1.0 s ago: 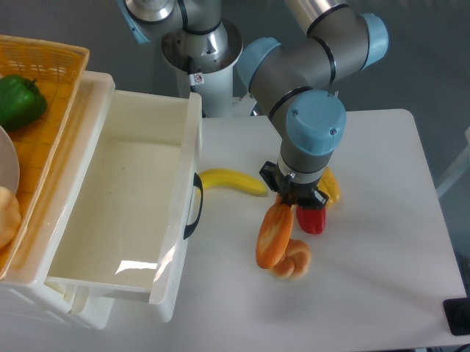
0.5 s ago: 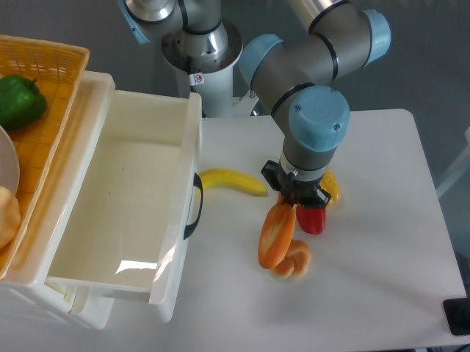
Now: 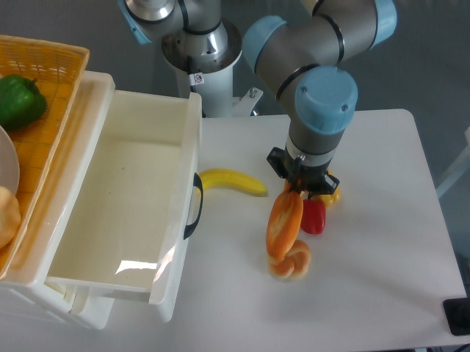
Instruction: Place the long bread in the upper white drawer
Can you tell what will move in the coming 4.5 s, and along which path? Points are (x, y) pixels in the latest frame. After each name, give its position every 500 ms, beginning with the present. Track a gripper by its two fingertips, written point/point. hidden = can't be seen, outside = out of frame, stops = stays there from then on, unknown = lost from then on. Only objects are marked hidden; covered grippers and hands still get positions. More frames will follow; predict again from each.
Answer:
long orange bread loaf: (292, 195) (280, 169) (248, 153) (216, 137) (185, 121) (155, 132) (134, 148) (129, 167) (125, 186) (122, 198)
gripper: (297, 190)/(297, 190) (287, 161)/(287, 161) (245, 146)/(245, 146) (213, 127)/(213, 127) (189, 121)/(189, 121) (157, 132)/(157, 132) (140, 149)/(133, 147) (165, 160)/(112, 142) (192, 164)/(142, 146) (257, 164)/(209, 149)

